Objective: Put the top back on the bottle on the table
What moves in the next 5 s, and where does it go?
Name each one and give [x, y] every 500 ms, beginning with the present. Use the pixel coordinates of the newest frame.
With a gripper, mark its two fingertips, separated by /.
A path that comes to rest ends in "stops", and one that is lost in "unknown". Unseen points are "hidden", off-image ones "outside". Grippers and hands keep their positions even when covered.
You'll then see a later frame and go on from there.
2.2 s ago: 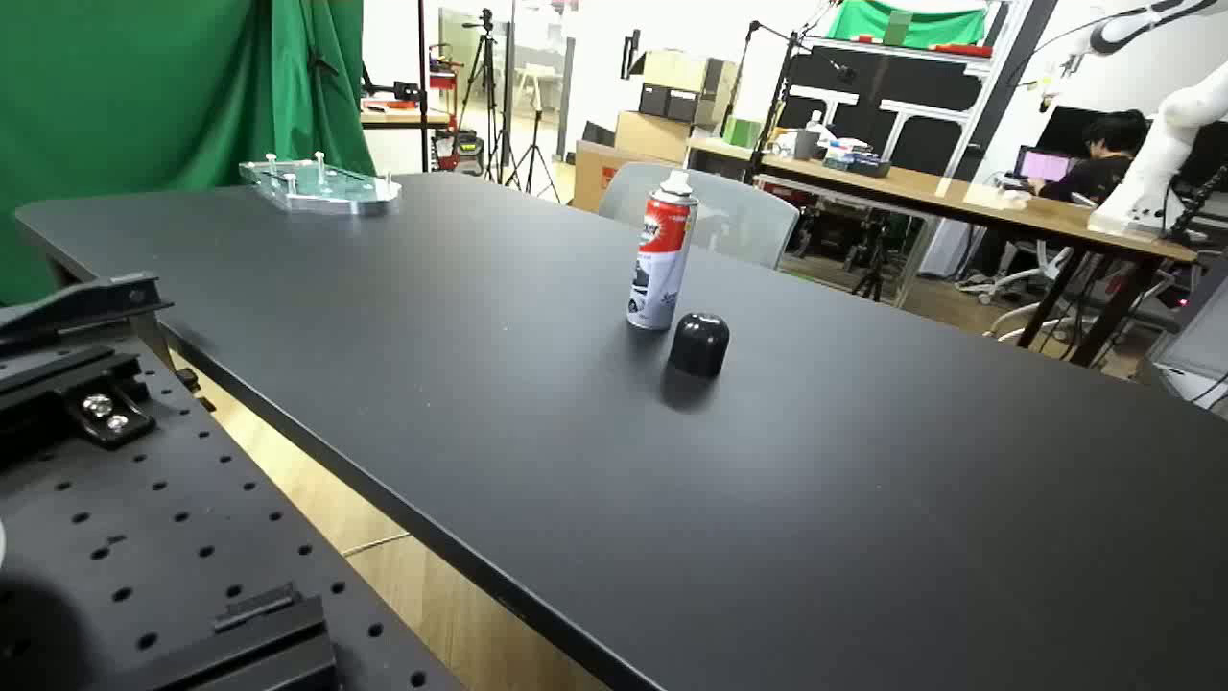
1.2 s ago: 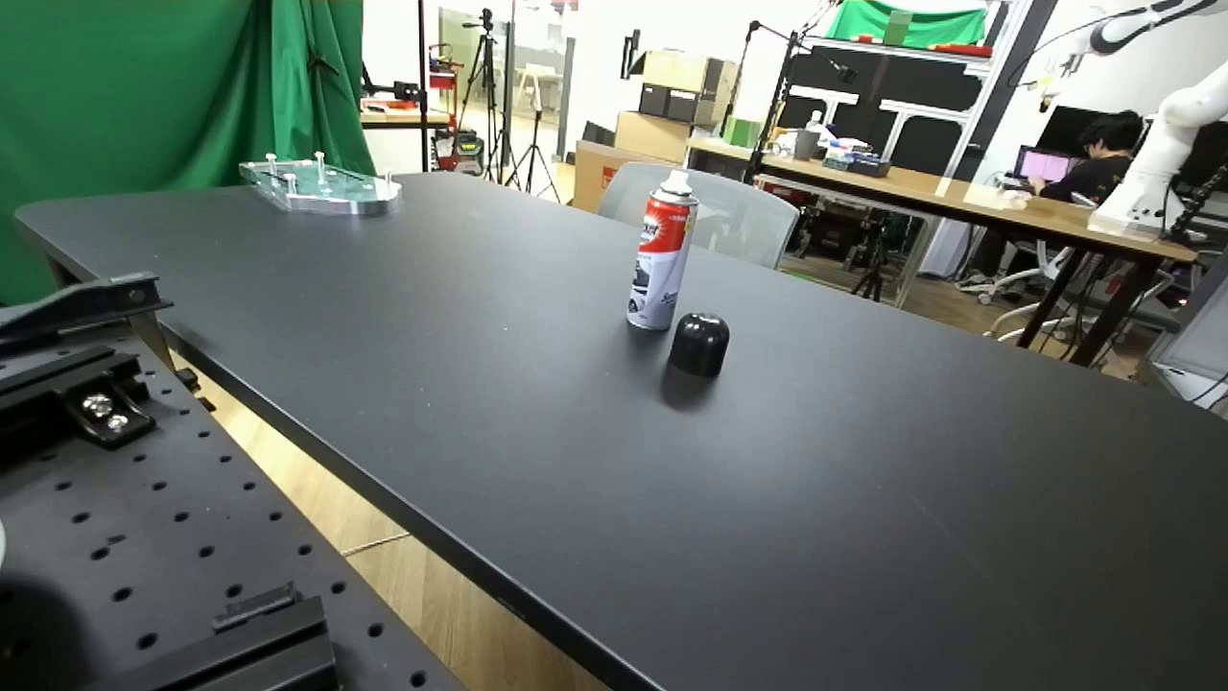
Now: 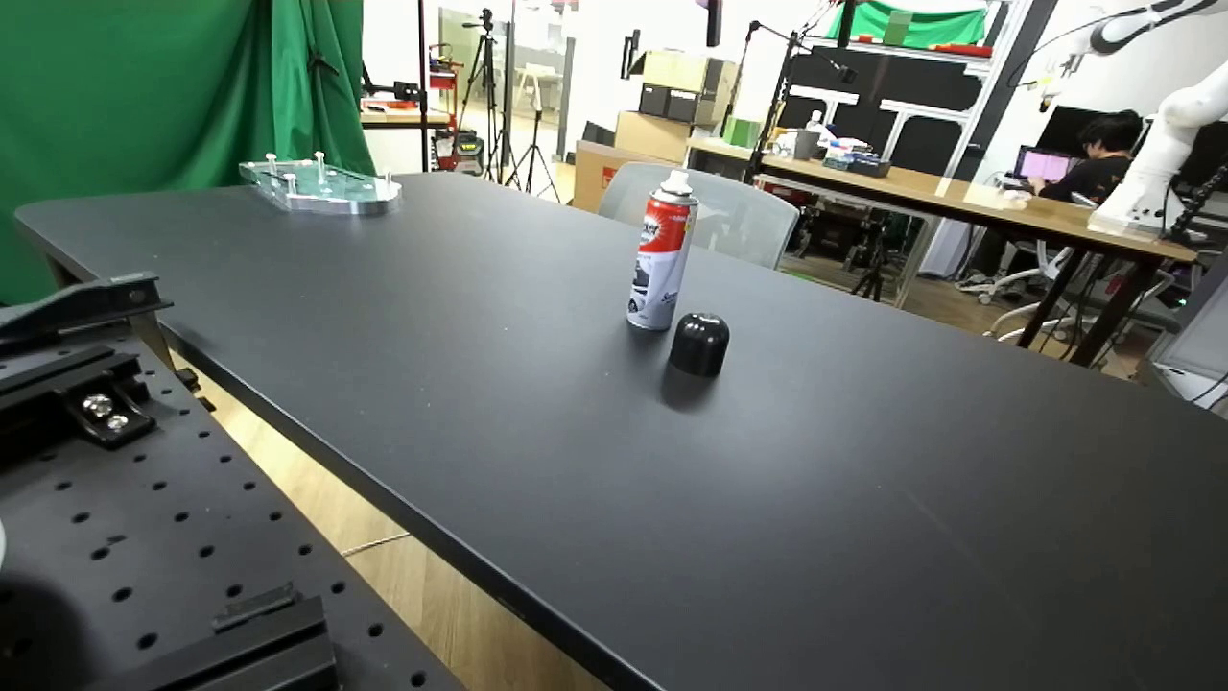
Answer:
black plastic cap: [698, 344] [698, 344] [698, 344] [698, 344] [699, 344] [699, 345] [700, 345] [708, 335] [723, 287] [734, 193] [718, 124]
gripper: [838, 45]/[719, 47] [823, 111]/[707, 106] [808, 154]/[700, 148] [764, 265]/[669, 252] [742, 301]/[654, 286] [747, 325]/[658, 310] [754, 344]/[667, 328] [739, 348]/[688, 338] [755, 296]/[703, 289] [767, 193]/[710, 188] [747, 119]/[688, 116]

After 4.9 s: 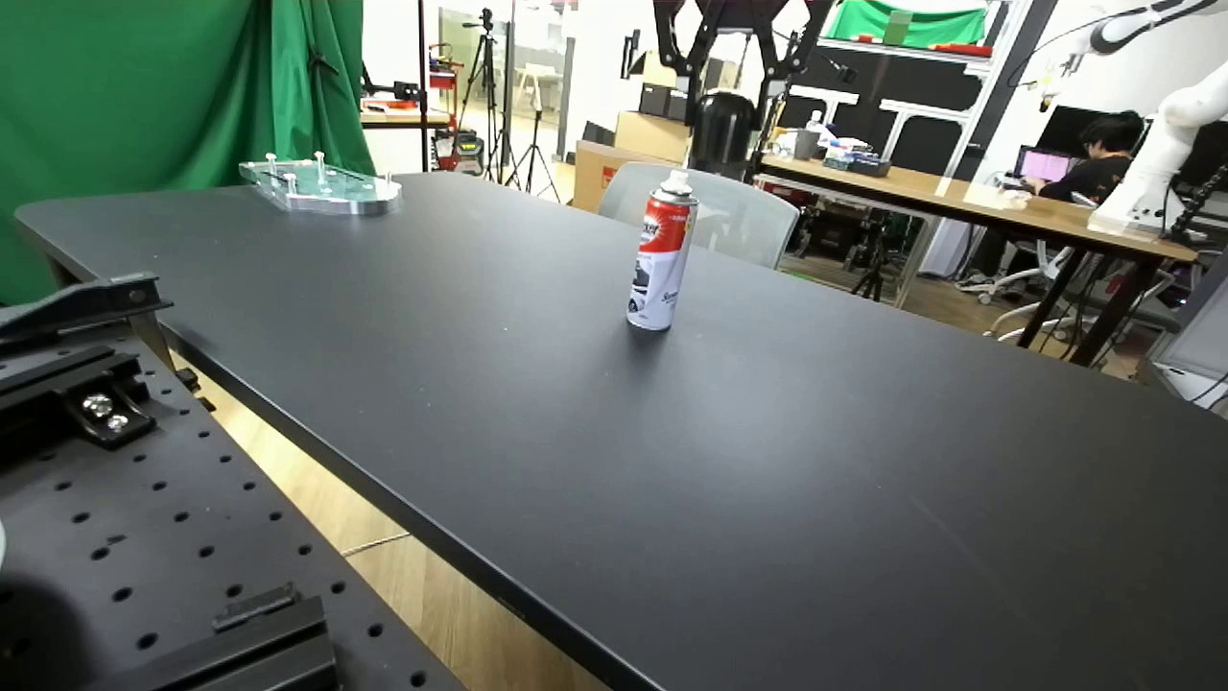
black plastic cap: [723, 127] [704, 116] [698, 131] [694, 148] [690, 163] [685, 161] [681, 158] [683, 154] [681, 164] stops
gripper: [754, 130]/[695, 127] [733, 118]/[678, 114] [715, 144]/[664, 138] [717, 168]/[667, 162] [718, 169]/[668, 163] [710, 165]/[661, 157] [707, 165]/[659, 157] [711, 161]/[661, 153] [709, 170]/[660, 162] stops

